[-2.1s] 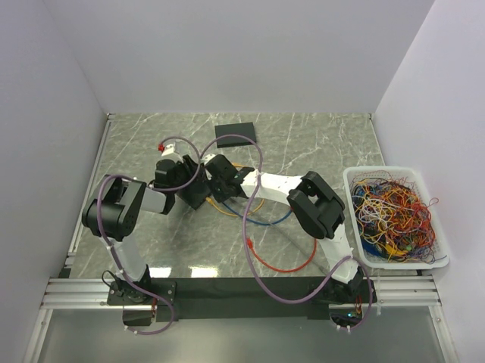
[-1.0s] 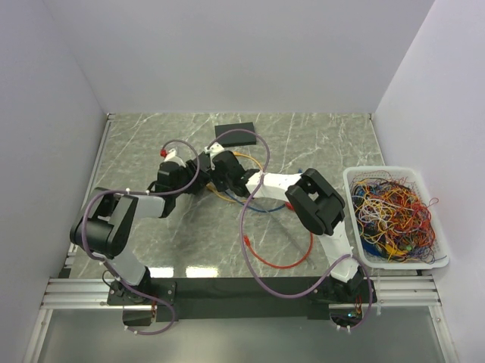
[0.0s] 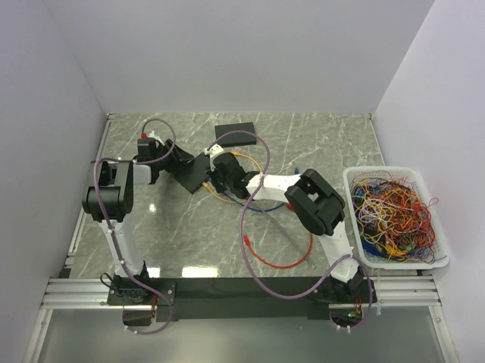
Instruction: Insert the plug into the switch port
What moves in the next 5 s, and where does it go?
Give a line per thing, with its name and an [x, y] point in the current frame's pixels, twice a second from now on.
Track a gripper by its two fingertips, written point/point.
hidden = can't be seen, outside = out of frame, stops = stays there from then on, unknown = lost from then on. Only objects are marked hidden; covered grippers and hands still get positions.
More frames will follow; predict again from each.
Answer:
black network switch: [196, 172] [202, 176] [203, 177] [204, 176] [205, 175] [205, 175] [207, 176] [209, 175] [210, 175] [198, 175] [167, 179]
red ethernet cable: [288, 245] [288, 244] [288, 244] [288, 244] [288, 244] [288, 244] [288, 244] [288, 244] [288, 244] [286, 246] [264, 258]
yellow ethernet cable: [241, 181] [246, 183] [247, 184] [248, 184] [249, 184] [249, 183] [250, 184] [250, 186] [251, 186] [238, 191] [196, 211]
blue ethernet cable: [266, 199] [269, 198] [269, 198] [270, 197] [271, 197] [271, 197] [271, 197] [271, 197] [271, 197] [255, 204] [203, 227]
grey ethernet cable: [277, 219] [282, 221] [283, 222] [283, 221] [283, 221] [283, 221] [283, 221] [283, 221] [283, 221] [268, 227] [216, 248]
robot's left gripper: [186, 163]/[192, 157] [193, 170]/[199, 165] [197, 169]/[204, 166] [202, 167]/[209, 165] [203, 166]/[211, 165] [203, 163]/[212, 160] [185, 161]/[195, 155] [180, 187]/[191, 181] [190, 194]/[200, 188] [188, 188]/[197, 181] [142, 187]/[151, 178]
robot's right gripper: [214, 182]/[215, 182] [220, 186]/[221, 185] [222, 186]/[223, 186] [223, 184]/[224, 184] [222, 184]/[223, 183] [216, 184]/[222, 180] [213, 178]/[222, 172] [228, 152]/[239, 150] [223, 166]/[233, 165] [218, 171]/[227, 170] [177, 186]/[185, 184]

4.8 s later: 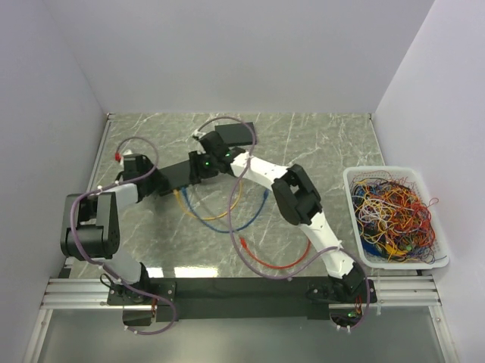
black network switch: [176, 176] [150, 184] [149, 188] [150, 189] [150, 189] [150, 189] [147, 188] [139, 184] stops
red ethernet cable: [283, 248] [228, 277] [221, 296] [221, 296] [220, 299] stops
yellow ethernet cable: [216, 203] [158, 227] [155, 231] [155, 232] [155, 232] [155, 232] [154, 232] [152, 229] stops
blue ethernet cable: [226, 217] [158, 246] [149, 253] stops
grey ethernet cable: [238, 240] [173, 265] [168, 269] [167, 269] [167, 271] [167, 271] [166, 270] [164, 264] stops
robot's left gripper: [157, 185]/[166, 177] [126, 178]/[134, 168] [124, 168]/[133, 158] [150, 169]/[161, 160] [160, 176]/[170, 169] [169, 183]/[179, 177] [173, 191]/[183, 185] [161, 184]/[171, 177] [160, 175]/[169, 168] [159, 168]/[168, 161] [160, 170]/[169, 163]
robot's right gripper: [189, 181]/[198, 179] [159, 204]/[167, 202] [183, 180]/[196, 174] [231, 216]/[243, 210] [235, 250]/[246, 243] [233, 247]/[245, 241] [237, 248]/[250, 240] [238, 250]/[250, 242] [230, 250]/[242, 243] [230, 250]/[242, 243] [231, 265]/[241, 258]

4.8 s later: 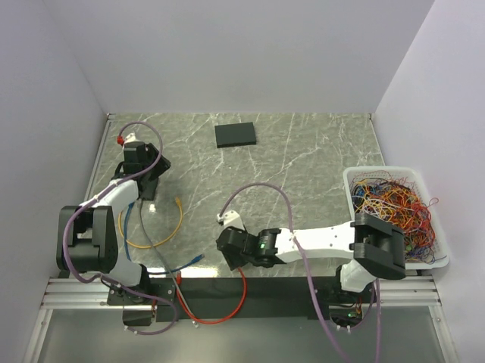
red ethernet cable: [219, 299] [217, 299] [222, 288] [229, 272] [228, 277] [236, 273] [242, 270] [239, 266] [232, 260] [229, 261] [226, 262]
robot's left gripper: [159, 169]/[168, 162] [160, 170]/[169, 163] [164, 170]/[173, 164] [188, 158]/[197, 157] [187, 156]/[195, 154] [188, 155]/[196, 154] [211, 168]/[216, 171] [214, 179]/[216, 187] [217, 185]/[219, 191] stops
robot's right gripper: [229, 259]/[240, 252] [231, 262]/[237, 258] [235, 254]/[236, 253] [242, 216]/[243, 216] [232, 220]/[232, 219] [241, 205]/[241, 205] [235, 205]/[235, 205] [229, 201]/[229, 201] [225, 198]/[225, 198] [222, 198]/[222, 198] [215, 202]/[215, 202]

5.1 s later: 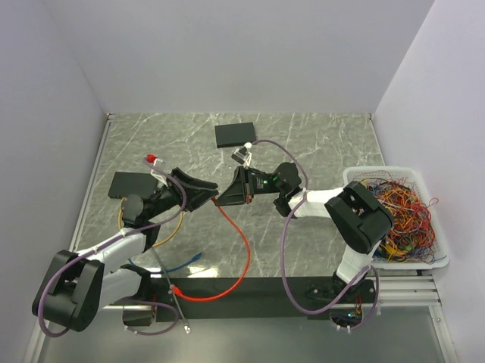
red ethernet cable: [225, 262] [232, 257] [246, 234] [259, 225] [265, 219] [266, 219] [262, 220] [263, 219] [277, 229] [292, 224] [274, 181]
robot's left gripper: [217, 185]/[218, 191] [215, 185]/[215, 187] [210, 169]/[211, 170] [214, 165]/[215, 164] [218, 165]/[219, 165] [217, 166]/[219, 166] [216, 165]/[218, 165] [213, 168]/[216, 167] [194, 168]/[203, 164] [199, 160]/[211, 156] [201, 146]/[210, 141]
robot's right gripper: [215, 202]/[215, 202] [215, 200]/[214, 200] [221, 183]/[223, 180] [217, 189]/[228, 179] [214, 185]/[225, 176] [216, 182]/[221, 179] [216, 179]/[218, 178] [216, 182]/[218, 181] [243, 184]/[245, 183] [268, 175]/[270, 174] [262, 147]/[264, 148]

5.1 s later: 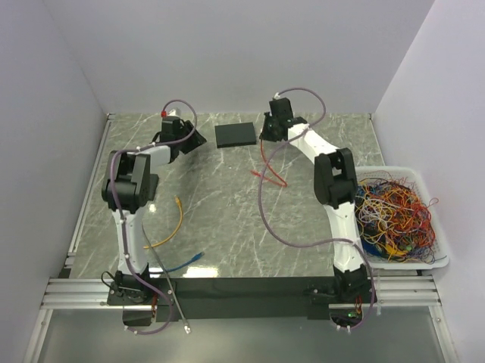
black network switch: [236, 135] [236, 135] [231, 140] [232, 154] [235, 181] [234, 197] stops
red ethernet cable: [269, 169] [283, 148] [275, 154] [280, 169] [288, 192] [300, 206] [301, 224] [288, 230] [280, 228] stops
robot's left gripper: [198, 145]/[206, 140] [210, 137]/[216, 133] [211, 138]/[216, 134] [213, 161]/[219, 157] [216, 194]/[222, 190] [208, 193]/[216, 189] [210, 177]/[217, 174] [216, 177]/[223, 175] [218, 179]/[224, 176] [221, 180]/[226, 178] [223, 180]/[228, 178]
robot's right gripper: [262, 138]/[263, 138] [264, 134]/[265, 134] [250, 136]/[251, 137] [253, 154]/[254, 154] [257, 177]/[258, 177] [267, 181]/[269, 182] [259, 209]/[260, 209] [248, 220]/[249, 220] [243, 221]/[245, 220] stops

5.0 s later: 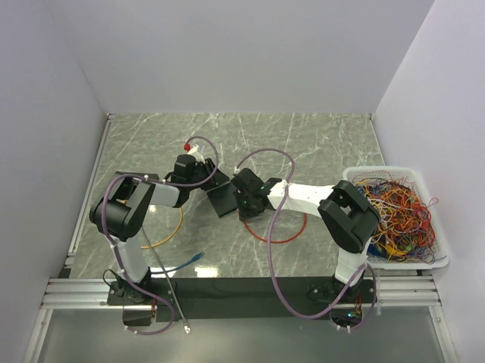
black network switch: [232, 196] [231, 195] [231, 193] [232, 193] [232, 191] [233, 188] [234, 182] [235, 173] [235, 167] stops
red ethernet cable: [278, 225] [277, 224] [276, 223] [276, 222] [276, 221] [279, 216] [277, 209] [276, 197] [276, 188] stops
robot's left gripper: [223, 180]/[229, 178] [226, 181]/[231, 180] [227, 180]/[232, 179] [228, 179]/[233, 178] [232, 178]/[236, 177] [234, 175]/[238, 175] [240, 178]/[243, 179] [237, 175]/[241, 176] [231, 175]/[236, 175] [218, 140]/[224, 138] [222, 159]/[227, 157]
robot's right gripper: [242, 218]/[243, 218] [241, 216]/[242, 216] [241, 214]/[242, 214] [241, 213]/[242, 213] [241, 212]/[242, 211] [244, 208]/[245, 208] [239, 194]/[241, 194] [242, 185]/[243, 185] [241, 184]/[253, 181] [238, 183]/[250, 180] [240, 183]/[243, 183]

